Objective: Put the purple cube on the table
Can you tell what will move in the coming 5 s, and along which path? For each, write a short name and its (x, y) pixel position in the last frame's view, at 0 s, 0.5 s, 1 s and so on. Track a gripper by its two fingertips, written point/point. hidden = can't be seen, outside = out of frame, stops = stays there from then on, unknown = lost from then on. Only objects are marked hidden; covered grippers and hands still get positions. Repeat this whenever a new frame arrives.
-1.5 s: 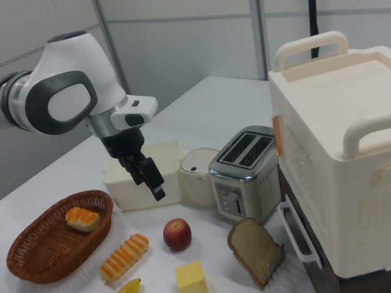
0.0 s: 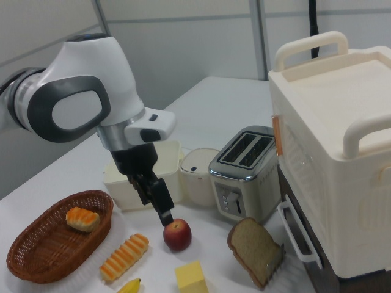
gripper: (168, 223)/(150, 204) (218, 252)/(200, 225) outside/(260, 276) outside outside outside outside outside outside outside outside

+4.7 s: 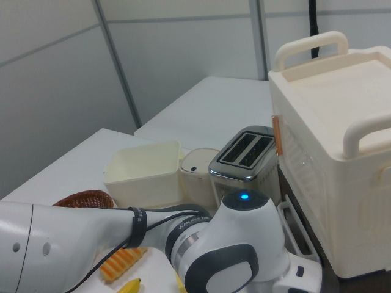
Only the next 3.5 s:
purple cube: hidden hidden hidden (220, 266) (221, 278) (217, 292) (213, 292) (210, 292)
gripper: outside outside (246, 289)/(230, 275) (217, 266)/(203, 256) (221, 266)/(197, 250) (219, 255)/(196, 239) (181, 204)/(163, 189) (162, 190)/(143, 176)

